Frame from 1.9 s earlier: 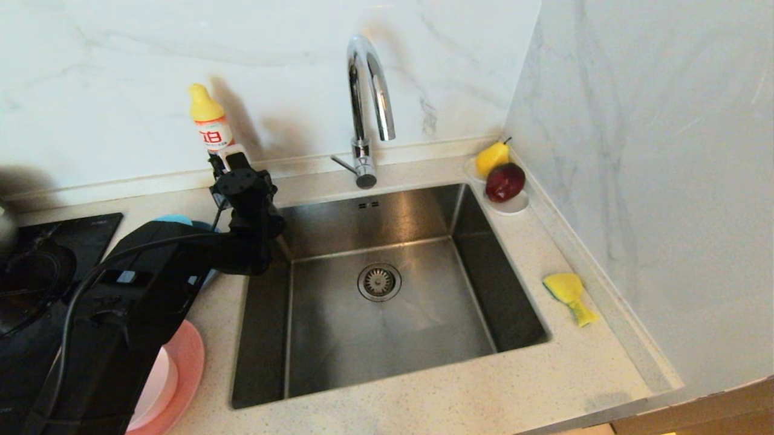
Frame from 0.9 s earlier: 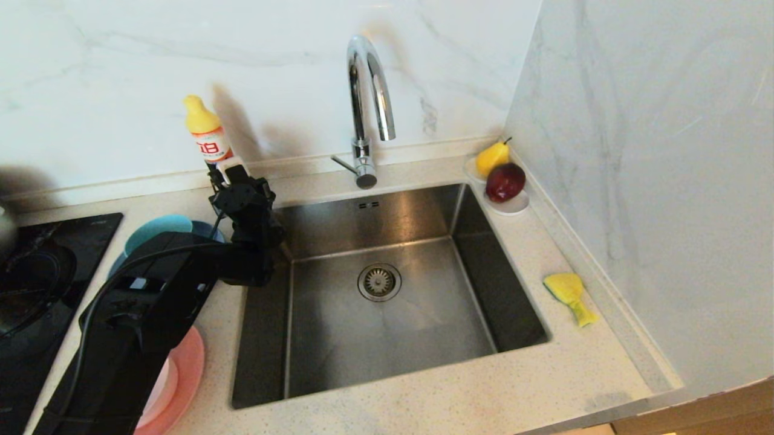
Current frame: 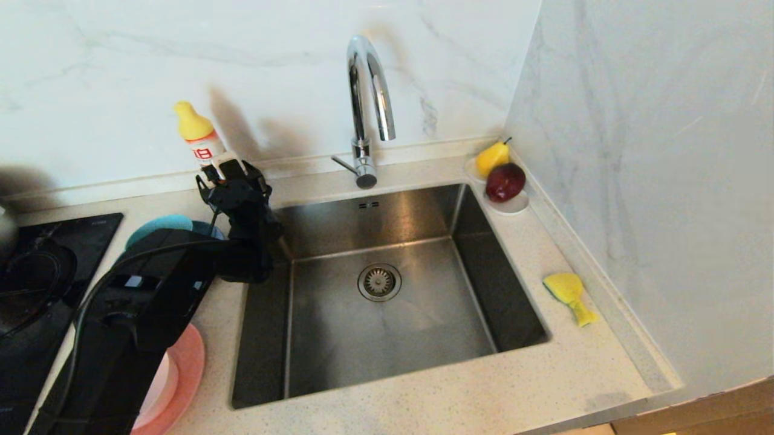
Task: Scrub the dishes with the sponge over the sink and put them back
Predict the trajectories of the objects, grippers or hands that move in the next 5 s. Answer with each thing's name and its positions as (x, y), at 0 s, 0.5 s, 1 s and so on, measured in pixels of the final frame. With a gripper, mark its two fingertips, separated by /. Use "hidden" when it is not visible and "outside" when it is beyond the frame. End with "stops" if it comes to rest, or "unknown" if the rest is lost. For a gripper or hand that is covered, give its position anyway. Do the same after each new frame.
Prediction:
robot's left gripper: (198, 178)/(240, 162) (166, 141)/(218, 121) (70, 49)/(137, 26) outside (119, 8)/(120, 8) (261, 88)/(262, 87) (319, 117)/(319, 117) (322, 131)/(323, 131) (326, 142)/(327, 142) (330, 152)/(331, 152) (332, 158)/(333, 158)

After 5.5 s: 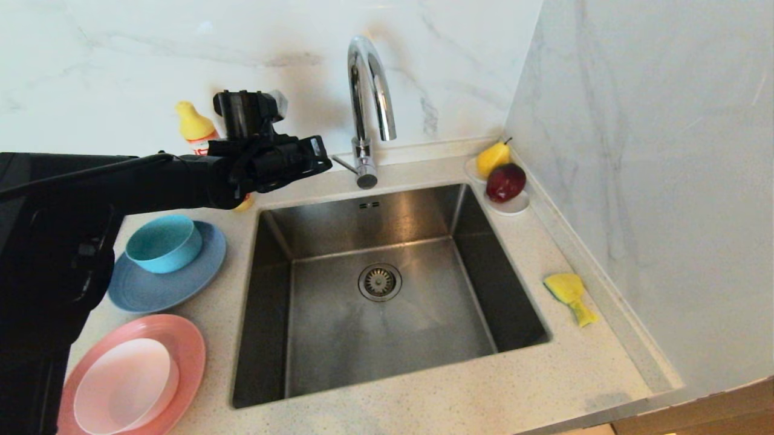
robot's left gripper: (321, 151)/(322, 150) (319, 150)/(319, 150) (321, 150)/(321, 150) (327, 149)/(327, 148) (333, 154)/(334, 154) (334, 159)/(335, 159) (334, 165)/(335, 164) (317, 137)/(317, 137) (240, 76)/(241, 76) (9, 46)/(10, 46) outside

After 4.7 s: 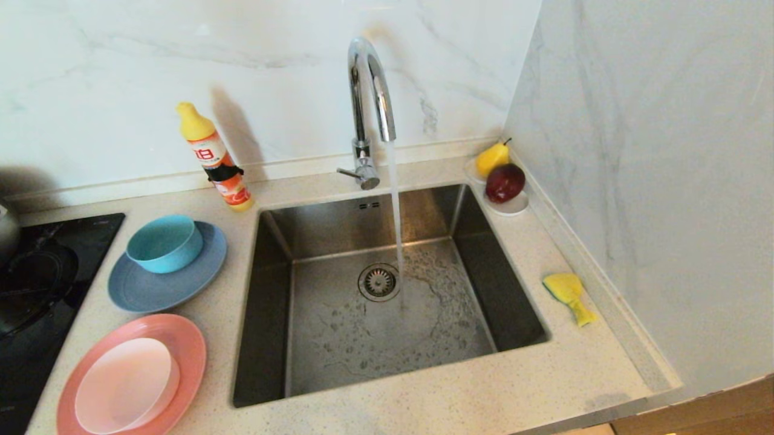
robot's right gripper: outside outside outside outside outside outside outside outside outside outside (714, 239)/(714, 238)

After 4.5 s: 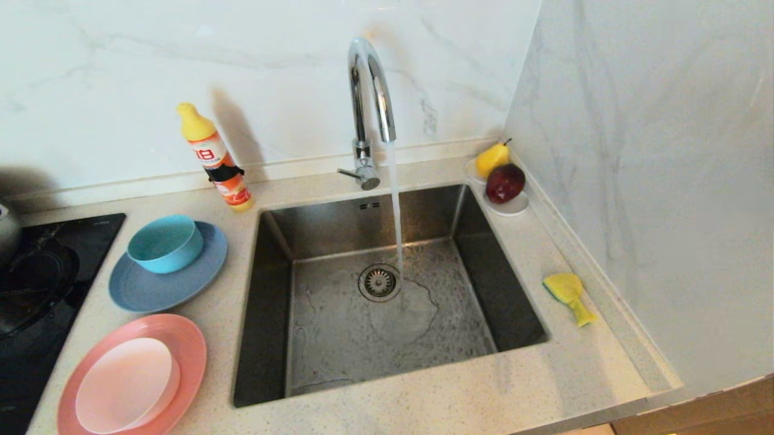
robot's right gripper: outside (719, 238)/(719, 238) (657, 252)/(658, 251) (625, 313)/(626, 313) (626, 364)/(627, 363) (594, 394)/(634, 385) (564, 401)/(621, 391) (557, 376)/(617, 367) (552, 362)/(611, 353) (547, 352)/(603, 339) (550, 335)/(604, 319)

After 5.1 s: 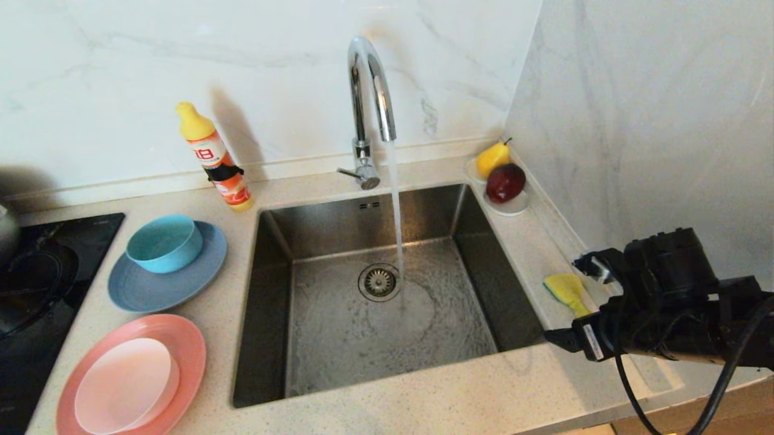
yellow and green sponge: (570, 297) (570, 297) (570, 297) (570, 297) (570, 297) (569, 298) (570, 298) (579, 305) (592, 299) (597, 296) (587, 300)
robot's right gripper: (550, 334)/(603, 317) (545, 327)/(597, 309) (547, 321)/(598, 302) (545, 321)/(596, 303) (557, 319)/(586, 308) (572, 316)/(573, 316) (574, 310)/(575, 310) (584, 324)/(585, 323) (600, 316)/(601, 315) (610, 318)/(611, 317) (596, 321)/(597, 320)

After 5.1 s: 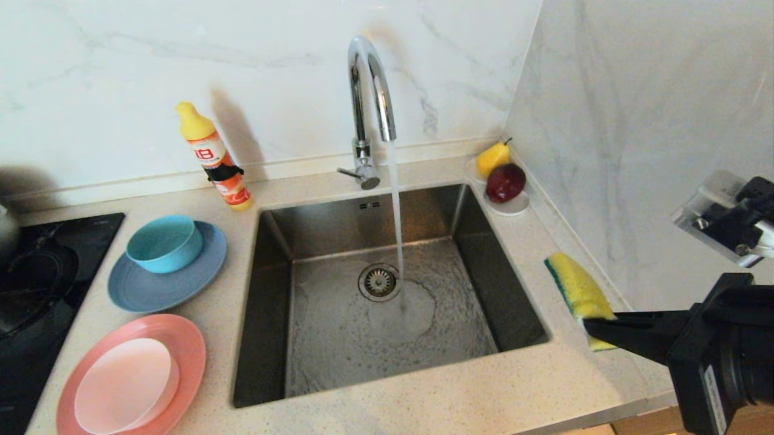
yellow and green sponge: (583, 301) (583, 296) (573, 291) (563, 283) (555, 274) (550, 275) (551, 277) (555, 275) (558, 275) (561, 276) (565, 276)
robot's left gripper: outside outside outside outside (78, 213)/(79, 212) (96, 241)/(103, 238) (103, 256)/(141, 234) (105, 269)/(153, 236) (110, 277)/(161, 241) (118, 286)/(171, 250) (120, 289)/(173, 253)
robot's right gripper: (591, 321)/(592, 320) (590, 318)/(592, 317) (578, 310)/(580, 309) (573, 306)/(574, 305) (561, 293)/(562, 293) (558, 294)/(559, 293) (559, 296)/(560, 295) (563, 298)/(564, 297) (565, 294)/(567, 294) stops

